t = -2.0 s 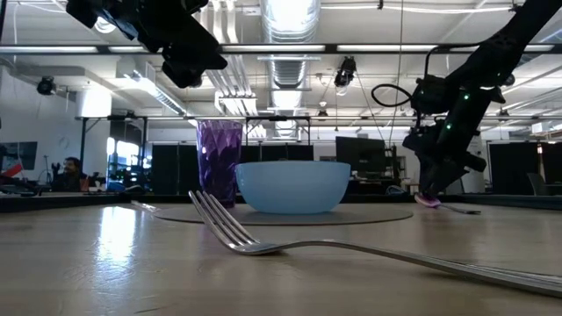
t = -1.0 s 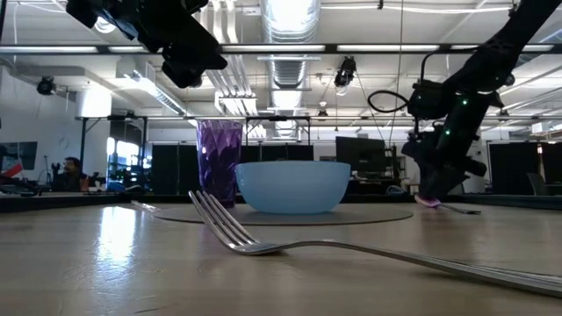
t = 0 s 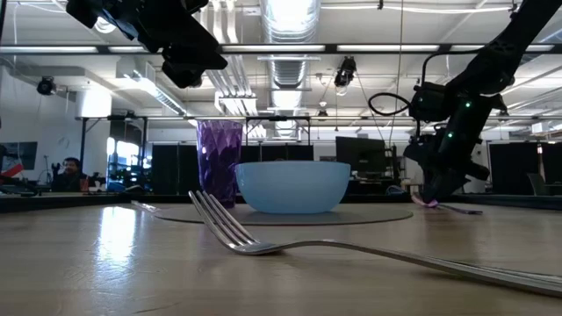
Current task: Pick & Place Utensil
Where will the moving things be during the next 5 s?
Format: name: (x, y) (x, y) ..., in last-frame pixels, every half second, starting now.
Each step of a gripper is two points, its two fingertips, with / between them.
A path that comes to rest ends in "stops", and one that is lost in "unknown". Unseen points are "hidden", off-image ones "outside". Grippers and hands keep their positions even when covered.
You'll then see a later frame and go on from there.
iridescent spoon: (443, 205) (444, 203) (447, 201) (452, 200) (455, 201) (458, 201) (462, 202) (462, 190) (448, 159) (442, 126) (425, 95)
robot's left gripper: (222, 62)/(216, 47) (222, 62)/(215, 46) (222, 63)/(215, 47) (221, 65)/(214, 49) (220, 65)/(214, 49) (220, 65)/(214, 49) (220, 65)/(214, 49) (220, 65)/(214, 49) (222, 63)/(216, 46) (226, 69)/(225, 53) (229, 65)/(227, 49)
robot's right gripper: (425, 203)/(431, 204) (426, 203)/(427, 203) (427, 203)/(427, 203) (426, 203)/(426, 203) (426, 198)/(426, 198) (428, 198)/(428, 198) (428, 194)/(428, 194) (424, 182)/(424, 182) (413, 151)/(413, 151) (406, 117)/(406, 118) (390, 85)/(390, 85)

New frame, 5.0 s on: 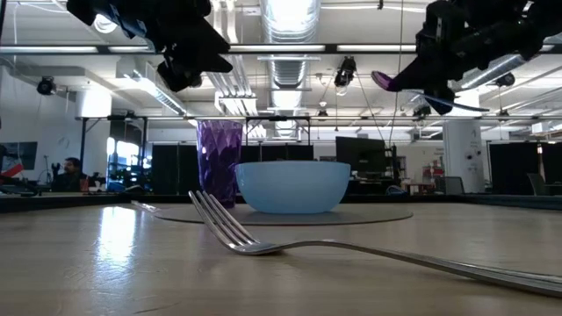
iridescent spoon: (425, 95) (392, 45) (366, 50) (338, 35) (314, 26) (306, 19) (303, 22) (300, 27) (293, 32) (287, 37) (268, 40)
robot's left gripper: (229, 65)/(227, 49) (240, 44)/(238, 27) (253, 47)/(252, 27) (281, 52)/(283, 29) (299, 43)/(304, 19) (297, 49)/(306, 27) (301, 38)/(303, 33) (302, 37)/(302, 37) (300, 42)/(300, 42) (283, 50)/(283, 50) (262, 55)/(262, 55)
robot's right gripper: (390, 85)/(390, 85) (371, 31)/(371, 31) (350, 31)/(350, 31) (329, 8)/(329, 8) outside outside outside outside outside/(307, 2) (321, 2)/(321, 17) (360, 1)/(358, 16)

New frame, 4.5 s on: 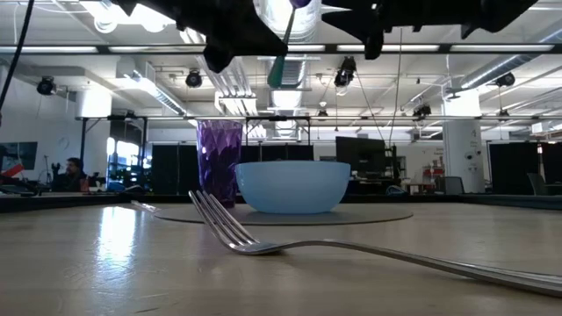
iridescent spoon: (287, 37) (268, 40) (249, 43) (230, 47) (220, 53) (211, 59) (233, 54) (239, 70) (233, 83) (230, 85) (231, 87)
robot's left gripper: (283, 50)/(283, 50) (262, 55)/(262, 55) (236, 46)/(236, 46) (207, 51)/(207, 51) (187, 43)/(187, 43) (185, 58)/(185, 58) (205, 36)/(205, 36) (217, 75)/(217, 75) (201, 94)/(201, 94) (201, 99)/(201, 99) (201, 99)/(201, 99)
robot's right gripper: (321, 2)/(321, 17) (360, 1)/(358, 16) outside/(363, 11) outside/(354, 12) outside (338, 3)/(323, 7) outside (317, 1)/(307, 2) (286, 14)/(283, 18) (272, 46)/(270, 50) (279, 69)/(279, 72)

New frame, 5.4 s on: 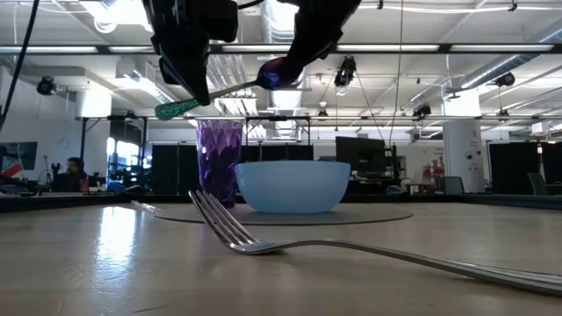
iridescent spoon: (232, 89) (235, 89) (265, 86) (306, 75) (313, 54) (322, 26) (332, 2) hidden hidden hidden hidden
robot's left gripper: (204, 101)/(204, 101) (209, 101)/(210, 99) (213, 103)/(215, 93) (221, 80)/(223, 65) (249, 40)/(249, 22) (253, 29)/(254, 14) outside outside outside outside outside
robot's right gripper: (283, 75)/(283, 76) (287, 75)/(287, 75) (307, 71)/(307, 71) (348, 51)/(348, 51) (358, 57)/(358, 57) (360, 42)/(360, 42) (366, 21)/(366, 22) (370, 10)/(370, 11) (342, 12)/(342, 12) (320, 11)/(320, 11) (317, 13)/(317, 13)

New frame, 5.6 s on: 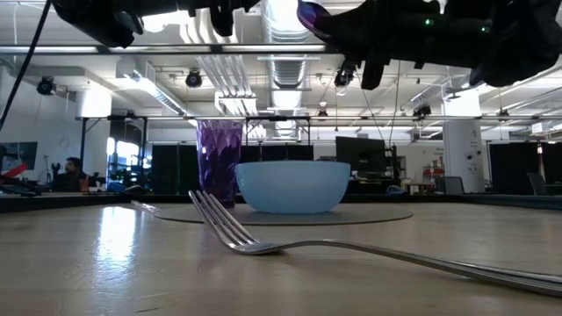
iridescent spoon: (299, 1) (292, 16) (288, 48) (262, 92) (253, 102) (245, 112) (240, 123) (242, 134) (244, 145) (245, 151) (248, 157)
robot's left gripper: outside outside (287, 36)/(287, 36) (262, 79)/(262, 79) (231, 89)/(231, 89) (236, 110)/(236, 110) (243, 135)/(243, 135) (243, 146)/(243, 146) (246, 147)/(246, 147) (248, 151)/(248, 151) (246, 153)/(247, 153)
robot's right gripper: (313, 28)/(314, 33) (330, 29)/(330, 45) (354, 17)/(353, 32) (351, 36)/(351, 48) stops

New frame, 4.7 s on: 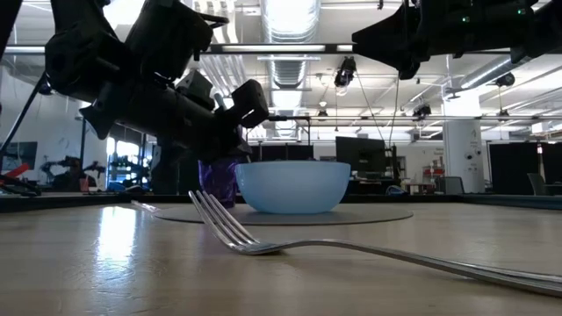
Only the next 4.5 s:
iridescent spoon: (246, 153) (249, 160) (253, 163) (257, 167) (265, 175) (272, 181) (278, 187) stops
robot's left gripper: (247, 152)/(247, 152) (245, 155)/(247, 154) (245, 157)/(250, 154) (246, 154)/(252, 152) (243, 158)/(259, 150) (245, 158)/(264, 151) (233, 157)/(251, 154) (229, 156)/(246, 153) (224, 160)/(240, 159) (227, 160)/(241, 159)

